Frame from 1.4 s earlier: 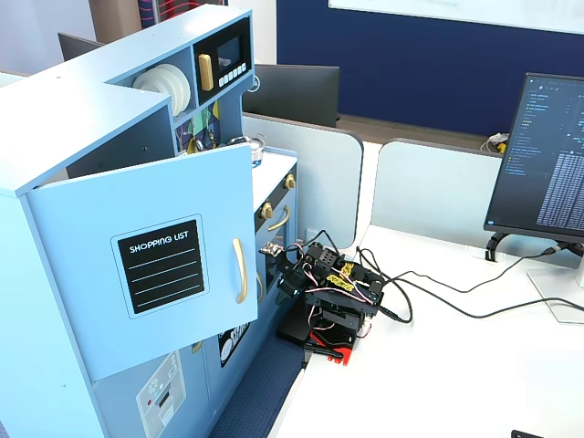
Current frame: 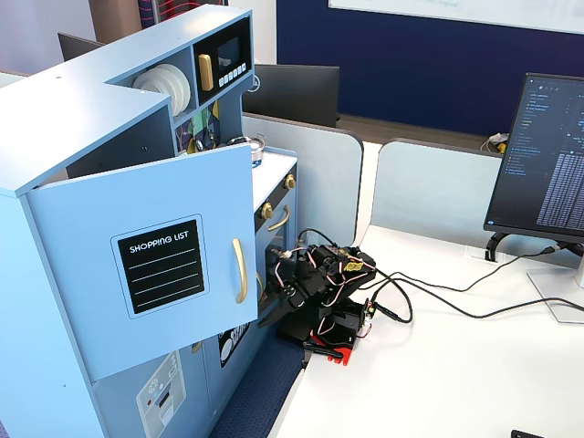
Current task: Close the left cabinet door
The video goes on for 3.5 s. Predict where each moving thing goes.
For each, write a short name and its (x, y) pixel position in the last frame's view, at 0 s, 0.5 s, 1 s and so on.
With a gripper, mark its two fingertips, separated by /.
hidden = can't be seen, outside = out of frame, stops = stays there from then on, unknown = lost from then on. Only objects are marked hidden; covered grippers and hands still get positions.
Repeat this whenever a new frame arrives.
blue cabinet door with shopping list: (153, 258) (153, 258) (153, 257) (143, 250) (124, 239) (118, 236) stops
black robot gripper: (256, 315)/(258, 326) (253, 309)/(259, 318) (249, 303)/(259, 311) (224, 286)/(232, 294) (189, 263)/(192, 272) (209, 275)/(212, 284) (258, 291)/(263, 299) (273, 297)/(276, 304)

